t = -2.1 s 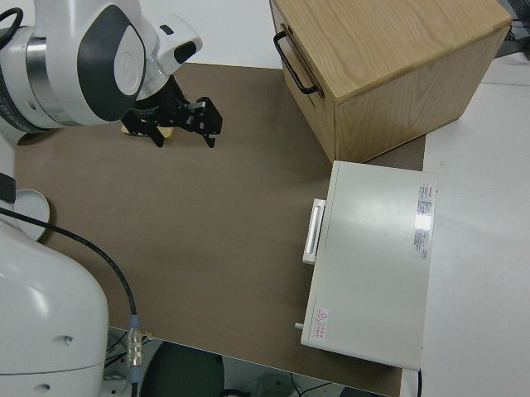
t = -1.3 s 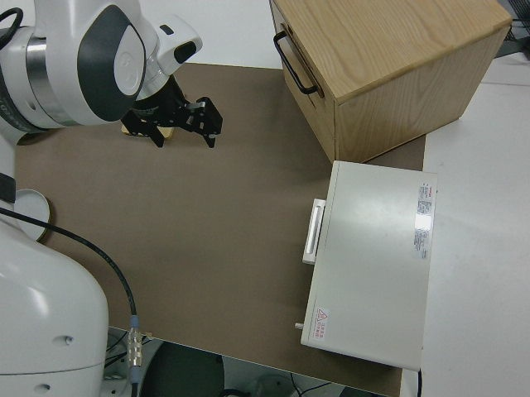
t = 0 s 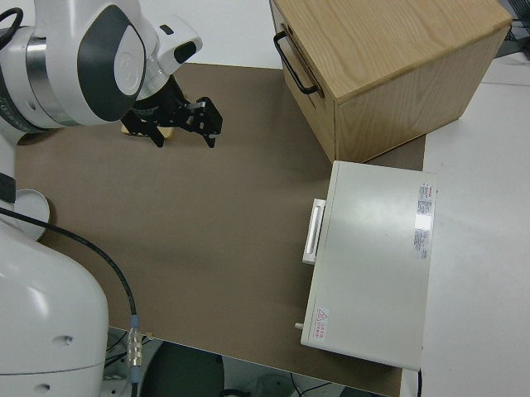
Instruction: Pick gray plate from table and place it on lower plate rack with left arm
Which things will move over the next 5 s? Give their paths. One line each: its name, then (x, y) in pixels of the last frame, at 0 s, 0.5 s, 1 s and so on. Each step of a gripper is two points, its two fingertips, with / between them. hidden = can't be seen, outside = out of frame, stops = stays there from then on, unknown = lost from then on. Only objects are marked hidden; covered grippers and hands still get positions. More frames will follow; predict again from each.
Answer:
left gripper: outside outside outside outside outside (16, 203)/(2, 216) (18, 203)/(6, 213) (19, 204)/(9, 210) (20, 206)/(12, 210) (20, 209)/(12, 213) outside

